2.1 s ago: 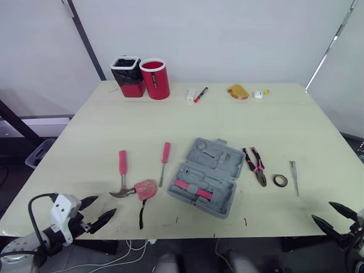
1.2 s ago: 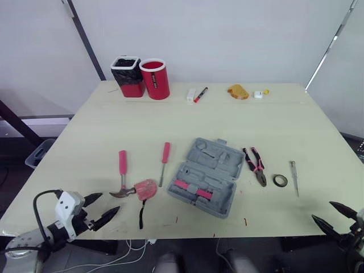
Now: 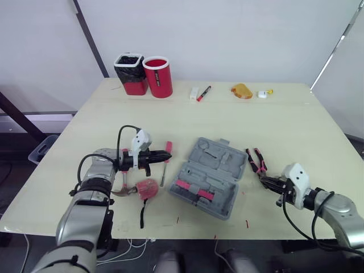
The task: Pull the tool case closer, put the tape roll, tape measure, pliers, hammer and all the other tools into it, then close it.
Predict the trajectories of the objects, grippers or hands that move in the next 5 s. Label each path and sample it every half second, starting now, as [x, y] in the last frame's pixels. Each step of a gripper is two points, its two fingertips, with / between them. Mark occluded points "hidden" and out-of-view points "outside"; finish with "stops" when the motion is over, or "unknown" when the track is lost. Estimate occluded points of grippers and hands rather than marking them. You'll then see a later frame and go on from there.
grey tool case: [209, 178] [210, 177] [211, 177] [211, 177] [211, 179] [210, 183] [213, 191] [216, 197] [217, 203] [211, 206] [211, 209]
left gripper: [171, 154]/[172, 156] [182, 158]/[183, 159] [185, 159]/[185, 160] [188, 159]/[188, 161] [188, 163]/[189, 164] [189, 169]/[189, 171] [191, 178]/[190, 180] [191, 186]/[191, 188] [188, 195]/[187, 197] [183, 197]/[182, 198] [184, 197]/[183, 199]
right gripper: [260, 178]/[259, 180] [248, 182]/[247, 184] [242, 183]/[242, 184] [239, 181]/[238, 183] [238, 181]/[237, 183] [238, 184]/[238, 185] [242, 191]/[242, 192] [244, 194]/[244, 196] [242, 195]/[242, 197] [238, 200]/[238, 202] [239, 203]/[239, 205]

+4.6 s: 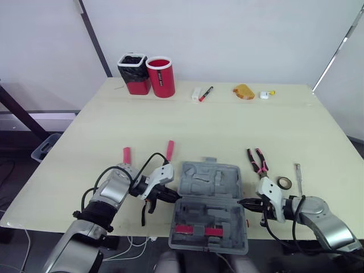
grey tool case: [209, 207] [212, 209] [214, 209] stops
left gripper: [182, 197]/[181, 198] [184, 197]/[184, 199] [187, 198]/[187, 200] [187, 198]/[187, 200] [187, 200]/[187, 202] stops
right gripper: [237, 201]/[237, 203] [240, 204]/[240, 205] [242, 204]/[242, 205] [243, 205]/[243, 206] [243, 206]/[243, 208] [242, 207]/[242, 209] [242, 208]/[242, 210] [242, 208]/[242, 210] [242, 207]/[242, 209] stops

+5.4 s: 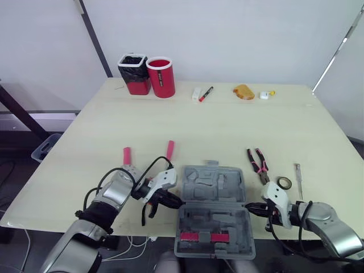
black tape roll: [284, 183] [284, 183] [284, 183] [284, 183] [285, 183] [286, 183] [287, 184] [287, 184] [288, 183] [280, 179] [237, 166]
left gripper: [186, 202]/[185, 204] [177, 193]/[178, 195] [148, 175]/[150, 178] [118, 184]/[127, 194] [119, 183]/[129, 201] [167, 165]/[168, 193] [190, 168]/[187, 199] [199, 168]/[196, 201] [201, 169]/[198, 203] [198, 170]/[197, 203] [173, 170]/[179, 197]
right gripper: [244, 205]/[244, 207] [262, 193]/[262, 195] [305, 191]/[304, 193] [334, 205]/[319, 211] [339, 203]/[319, 217] [308, 180]/[299, 204] [293, 180]/[294, 204] [289, 183]/[292, 204] [290, 183]/[292, 195] [281, 180]/[283, 185] [239, 167]/[240, 171]

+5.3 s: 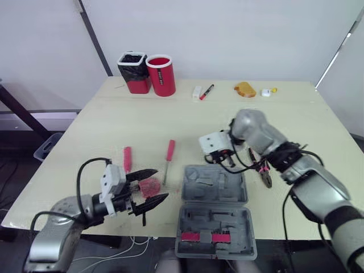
black tape roll: [211, 158] [204, 164] [197, 171] [192, 175] [191, 175] stops
left gripper: [158, 171]/[169, 193] [155, 169]/[167, 191] [152, 168]/[165, 189] [150, 167]/[164, 188] [152, 168]/[166, 189] [149, 168]/[162, 188] [148, 169]/[160, 190] [149, 169]/[160, 191] [148, 167]/[159, 187] [121, 176]/[135, 192] [97, 190]/[113, 202]
right gripper: [213, 159]/[214, 163] [206, 166]/[207, 170] [199, 173]/[200, 177] [193, 176]/[196, 180] [191, 172]/[194, 175] [185, 162]/[185, 170] [184, 167]/[183, 173] [183, 171]/[181, 175] [193, 153]/[191, 160] [270, 175]/[256, 184] [331, 201]/[309, 210]

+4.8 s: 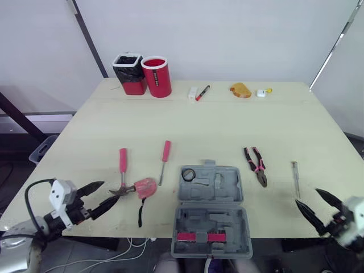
pink tape measure: [146, 188] [146, 188] [146, 188] [148, 187] [151, 187] [151, 192] [151, 201] [150, 205] stops
left gripper: [105, 182]/[120, 195] [95, 197]/[111, 210] [122, 196]/[136, 214] [135, 198]/[154, 209] [140, 199]/[154, 202] [148, 205]/[150, 206] [149, 215]/[155, 220] [145, 215]/[161, 231] [140, 204]/[156, 225] [144, 196]/[155, 217] [148, 197]/[159, 216]
right gripper: [316, 189]/[295, 199] [341, 209]/[319, 218] [308, 189]/[292, 206] [272, 182]/[265, 210] [257, 179]/[253, 212] [254, 180]/[250, 215] [252, 182]/[249, 218] [250, 182]/[247, 218] [247, 182]/[244, 217] [243, 177]/[240, 213] [240, 174]/[238, 210]

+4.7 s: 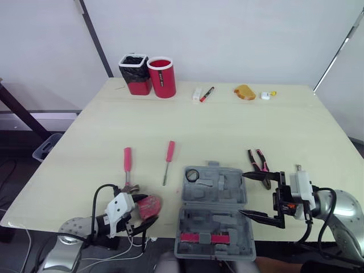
pink tape measure: [149, 206] [150, 207] [167, 185] [213, 168] [219, 165] [233, 173] [262, 195] [268, 213] [269, 216] stops
left gripper: [148, 196]/[159, 217] [148, 197]/[159, 216] [168, 173]/[169, 197] [216, 157]/[217, 181] [221, 155]/[222, 178] [222, 158]/[220, 185] [211, 167]/[205, 200] [210, 177]/[201, 212] [207, 179]/[199, 215] [205, 182]/[196, 218] [203, 185]/[193, 222]
right gripper: [241, 175]/[238, 210] [240, 173]/[237, 209] [241, 169]/[232, 191] [231, 172]/[220, 177] [227, 168]/[221, 170] [238, 175]/[233, 176] [267, 196]/[263, 198] [276, 213]/[271, 215] [297, 212]/[285, 217] [295, 210]/[285, 222] [279, 206]/[275, 228]

